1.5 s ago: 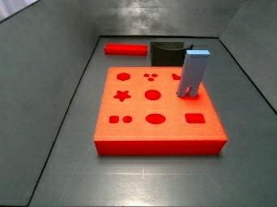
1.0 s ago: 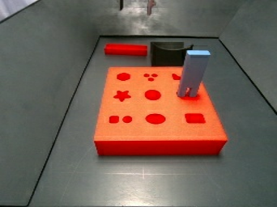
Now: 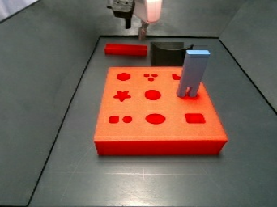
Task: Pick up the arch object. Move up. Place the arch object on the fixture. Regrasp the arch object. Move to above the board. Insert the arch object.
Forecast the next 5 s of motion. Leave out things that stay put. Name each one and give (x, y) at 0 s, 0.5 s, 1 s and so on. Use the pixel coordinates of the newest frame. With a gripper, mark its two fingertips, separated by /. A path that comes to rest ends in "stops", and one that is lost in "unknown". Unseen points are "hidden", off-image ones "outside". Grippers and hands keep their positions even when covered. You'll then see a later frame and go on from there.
red arch peg: (126, 50) (126, 50) (126, 50) (126, 50) (126, 50) (126, 50) (126, 50) (127, 50) (126, 50) (126, 46) (126, 37)
gripper: (142, 39)/(130, 30) (140, 37)/(131, 27) (135, 41)/(133, 31) (132, 46)/(132, 36) (126, 53)/(127, 43) (121, 57)/(123, 47) (126, 59)/(128, 48) (128, 55)/(129, 50) (128, 55)/(129, 50) (128, 53)/(128, 48) (127, 42)/(128, 38)

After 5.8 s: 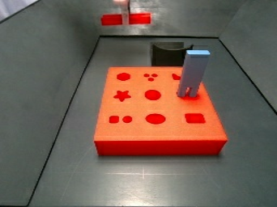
red arch peg: (126, 19) (126, 5) (133, 0) (145, 1) (156, 2) (169, 1) (174, 1) (174, 4) (173, 20) (172, 38) (172, 46)
gripper: (127, 24)/(128, 20) (126, 7)/(127, 4) (138, 3)/(135, 1) (155, 4)/(146, 2) (168, 3)/(156, 3) (179, 5)/(166, 7) (185, 5)/(171, 7) (183, 6)/(170, 7) (179, 27)/(167, 27) (178, 47)/(167, 47) (179, 48)/(167, 48)

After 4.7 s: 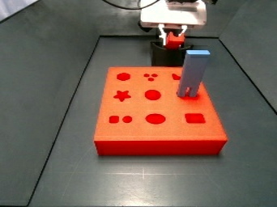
gripper: (179, 48)/(167, 48) (186, 49)/(160, 48) (191, 30)/(163, 30) (196, 13)/(166, 12) outside outside outside outside outside outside outside

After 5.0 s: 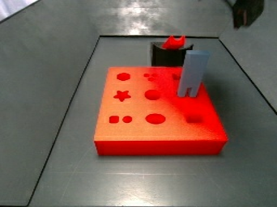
red arch peg: (172, 47) (172, 47) (172, 47) (180, 30) (190, 5) (185, 0) (161, 0) (136, 0) (137, 5) (151, 17) (166, 26)
gripper: outside (192, 24)/(163, 24) (188, 43)/(161, 43) (188, 30)/(175, 30) (197, 4)/(183, 3) outside outside outside outside outside (181, 7)/(160, 6)

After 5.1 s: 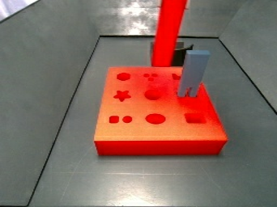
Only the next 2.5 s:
red arch peg: (169, 28) (185, 33) (193, 41) (192, 44) (188, 49) (190, 55)
gripper: (184, 8)/(163, 7) (198, 18)/(179, 17) (207, 26)/(190, 25) (206, 31)/(189, 29) (202, 32)/(184, 32) (200, 49)/(184, 49)

